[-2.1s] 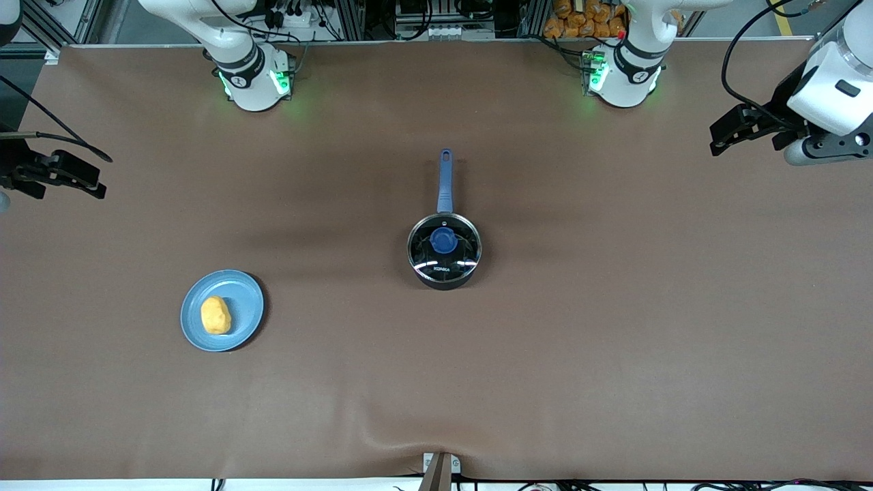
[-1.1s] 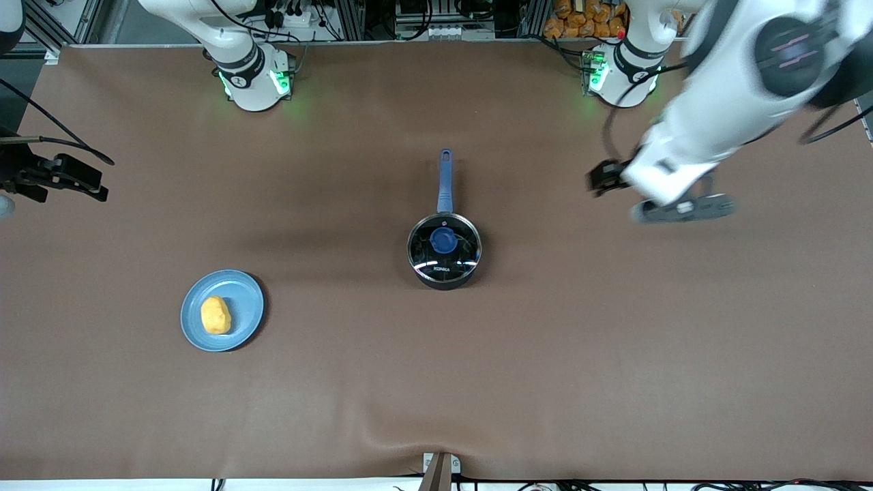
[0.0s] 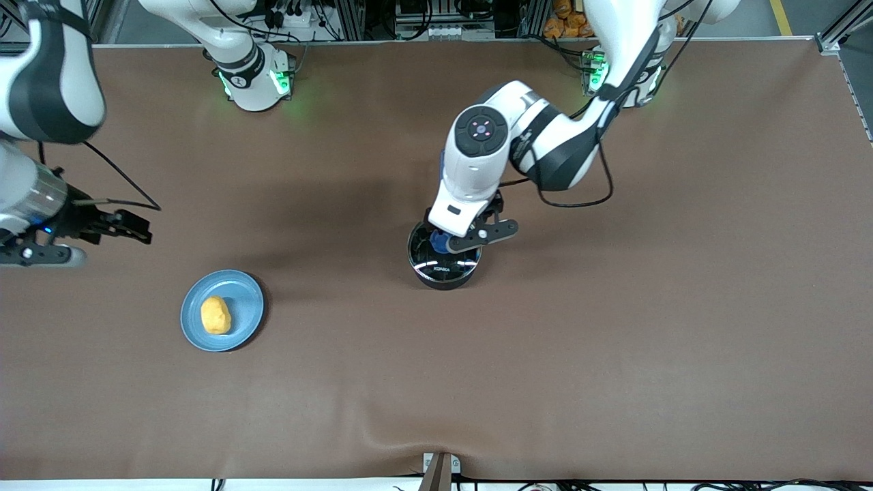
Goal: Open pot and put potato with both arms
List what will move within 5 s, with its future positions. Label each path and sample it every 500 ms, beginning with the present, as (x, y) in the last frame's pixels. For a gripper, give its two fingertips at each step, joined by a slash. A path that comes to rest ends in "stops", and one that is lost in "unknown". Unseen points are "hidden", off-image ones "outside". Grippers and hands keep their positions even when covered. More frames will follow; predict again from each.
glass lid with blue knob: (445, 247) (445, 247) (445, 247) (445, 247) (445, 247) (478, 250) (526, 253) (620, 259) (663, 265) (650, 265) (642, 269)
yellow potato: (216, 315) (216, 315) (216, 315) (216, 315) (217, 317) (218, 318) (218, 319) (219, 317) (267, 295) (379, 256) (424, 234)
robot's left gripper: (440, 231)/(480, 219) (425, 245)/(461, 231) (428, 249)/(463, 235) (429, 249)/(462, 236) (433, 248)/(455, 239) (433, 255)/(456, 245) (519, 252)/(546, 241) (616, 262)/(645, 253) (659, 268)/(686, 261) (646, 267)/(670, 261) (638, 269)/(660, 265)
robot's right gripper: (104, 241)/(150, 240) (135, 263)/(178, 262) (171, 289)/(210, 287) (191, 298)/(228, 296) (200, 305)/(236, 302) (203, 311)/(238, 309) (210, 313)/(234, 312) (207, 310)/(230, 308) (262, 288)/(286, 287) (368, 250)/(392, 248) (413, 229)/(435, 225)

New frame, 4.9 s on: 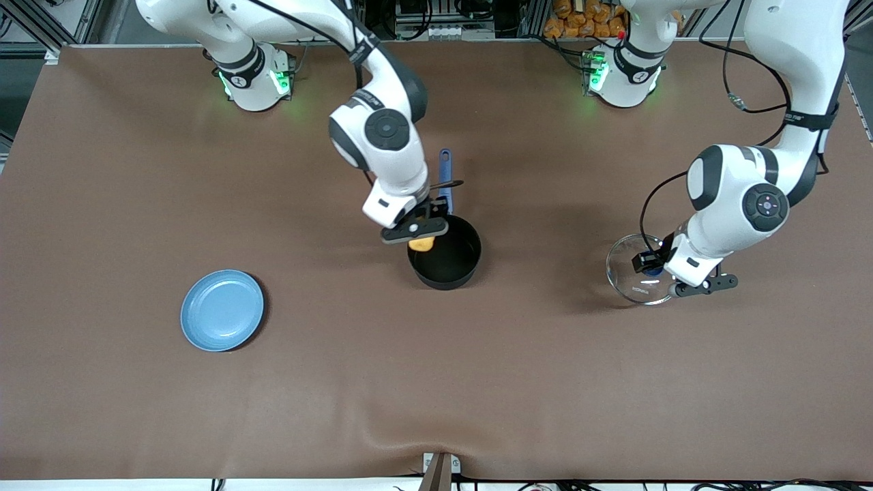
glass lid with blue knob: (642, 269) (634, 270) (626, 276) stops
yellow potato: (421, 235) (446, 230) (447, 237) (446, 245) (441, 253) (441, 258) stops
robot's left gripper: (639, 270)/(661, 265) (631, 269)/(653, 265) (626, 276)/(659, 271) (631, 280)/(672, 276) (662, 270)/(708, 265) (684, 243)/(735, 237) (692, 213)/(746, 208) (698, 196)/(753, 191) (716, 186)/(773, 180) (740, 180)/(798, 174) (730, 150)/(788, 146)
robot's right gripper: (409, 231)/(431, 227) (433, 227)/(454, 223) (434, 234)/(455, 231) (431, 242)/(452, 238) (428, 249)/(449, 246) (428, 254)/(448, 251) (428, 257)/(456, 253) (393, 238)/(425, 234) (216, 204)/(260, 205) (87, 196)/(141, 201) (9, 183)/(65, 187)

